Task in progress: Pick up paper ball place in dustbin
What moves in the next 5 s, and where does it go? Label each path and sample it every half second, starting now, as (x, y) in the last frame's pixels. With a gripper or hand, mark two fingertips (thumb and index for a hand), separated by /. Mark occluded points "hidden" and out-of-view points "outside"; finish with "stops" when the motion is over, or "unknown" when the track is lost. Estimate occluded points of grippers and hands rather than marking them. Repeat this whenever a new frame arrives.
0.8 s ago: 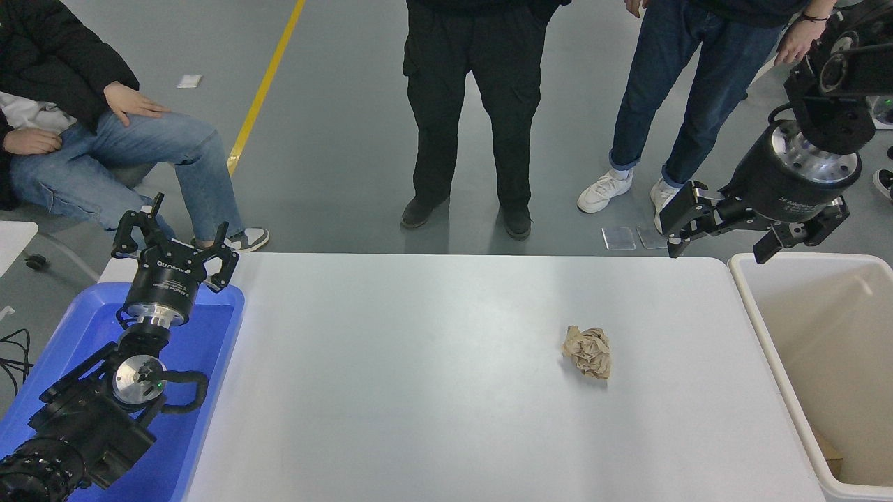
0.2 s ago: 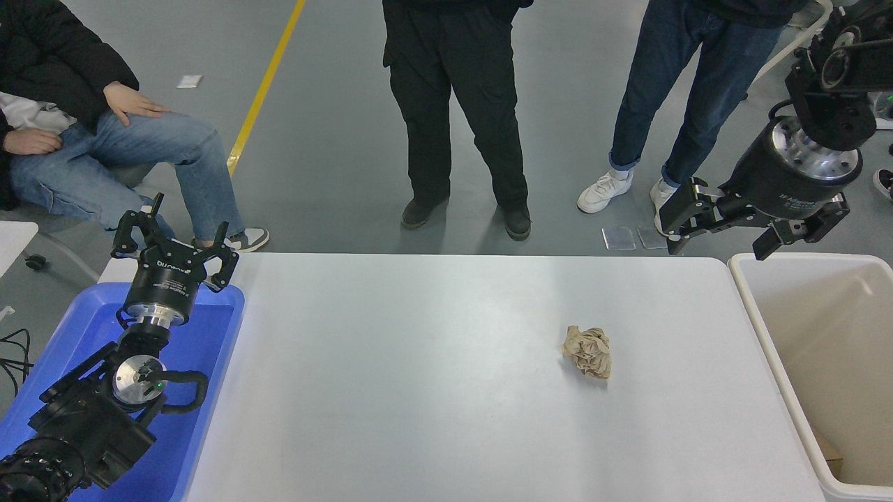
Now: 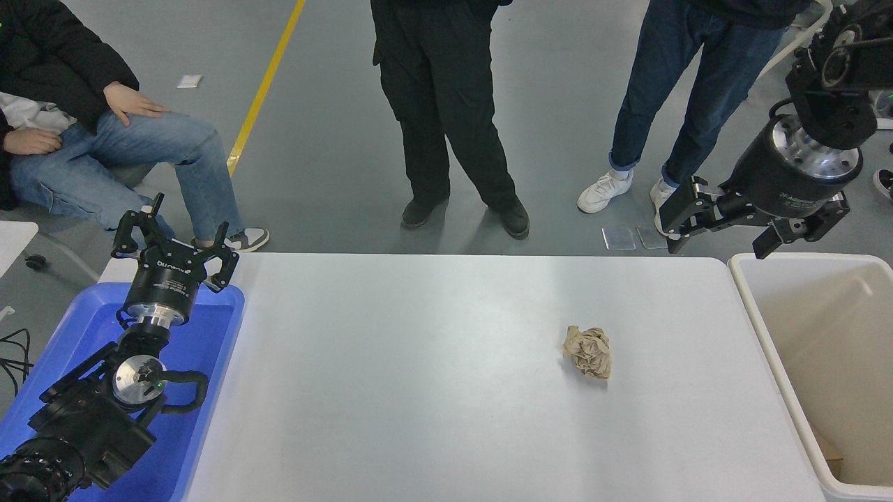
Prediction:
crumpled brown paper ball: (587, 351) (587, 351) (587, 351) (587, 351) (587, 351) (587, 351) (587, 351) (587, 351) (591, 356) (606, 361) (624, 354)
robot's right gripper: (675, 243)/(755, 248) (675, 243)/(755, 248) (676, 250)/(756, 255) (663, 265)/(736, 275) (636, 288)/(697, 298) (579, 326)/(634, 327) (554, 333)/(605, 332) (564, 336)/(613, 332) (586, 344)/(593, 343) (604, 355)/(604, 355) (621, 344)/(621, 344)

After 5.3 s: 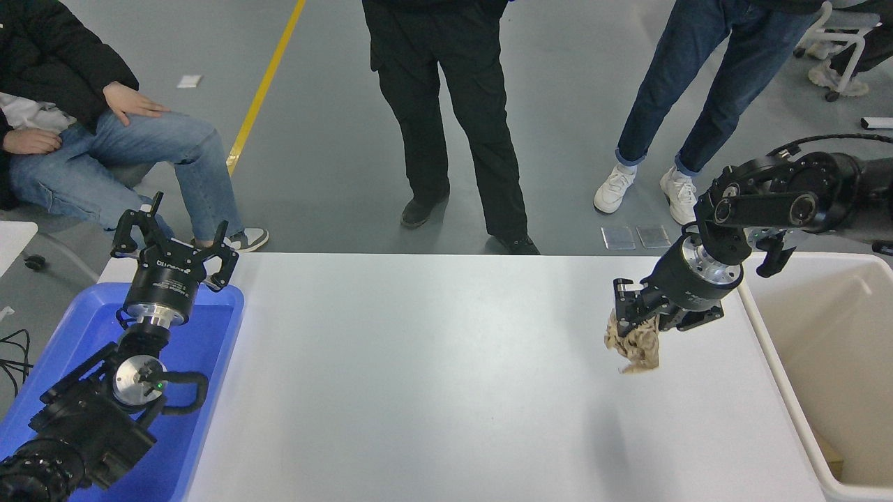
crumpled brown paper ball: (633, 340) (679, 201) (725, 183) (843, 277) hidden hidden (887, 363) (882, 351) (880, 347) hidden hidden
seated person's left hand: (60, 137)/(59, 146) (60, 137)/(59, 146) (60, 137)/(59, 146) (60, 137)/(59, 146) (60, 137)/(59, 146) (60, 137)/(59, 146) (60, 137)/(59, 146) (45, 121)/(45, 130) (35, 113)/(33, 124) (42, 118)/(40, 128) (42, 115)/(40, 125)
seated person's right hand: (127, 125)/(159, 116) (127, 125)/(159, 116) (127, 125)/(159, 116) (127, 125)/(159, 116) (127, 125)/(159, 116) (127, 125)/(159, 116) (124, 125)/(156, 115) (107, 119)/(131, 117) (95, 113)/(113, 114) (97, 122)/(118, 126) (99, 120)/(120, 124)
black-clad person's right hand: outside outside outside outside outside (473, 21)/(481, 31) (453, 7)/(453, 25) (434, 6)/(431, 21) (407, 5)/(406, 13) (436, 14)/(438, 25) (493, 21)/(495, 34)
robot's right gripper: (636, 323)/(636, 323) (676, 199)/(676, 199) (711, 167)/(711, 167) (863, 270)/(863, 270) outside outside outside outside outside outside (852, 281)/outside

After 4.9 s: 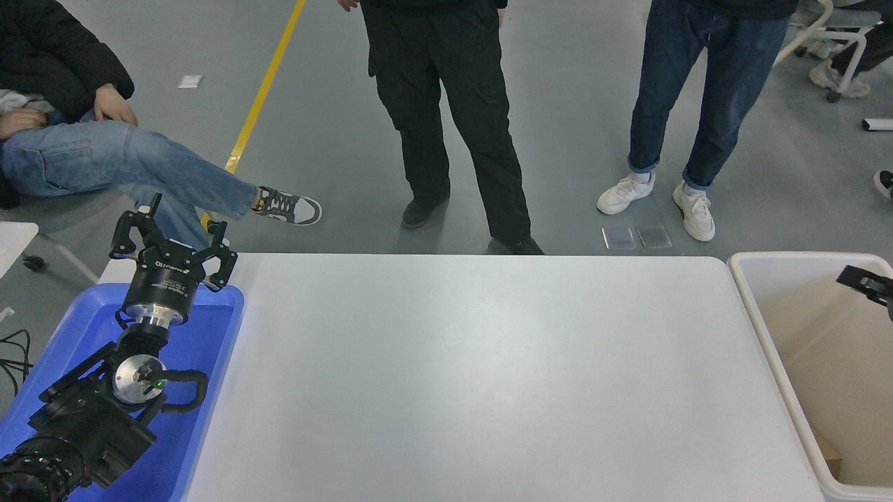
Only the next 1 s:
black-clad person's left hand: (357, 4)/(349, 11) (389, 29)/(390, 46) (359, 36)/(355, 46)
black-clad person's right hand: (498, 14)/(500, 25) (475, 51)/(475, 72) (468, 42)/(470, 62)
robot's right gripper: (863, 278)/outside (756, 270)/(826, 294) (638, 213)/(713, 220)

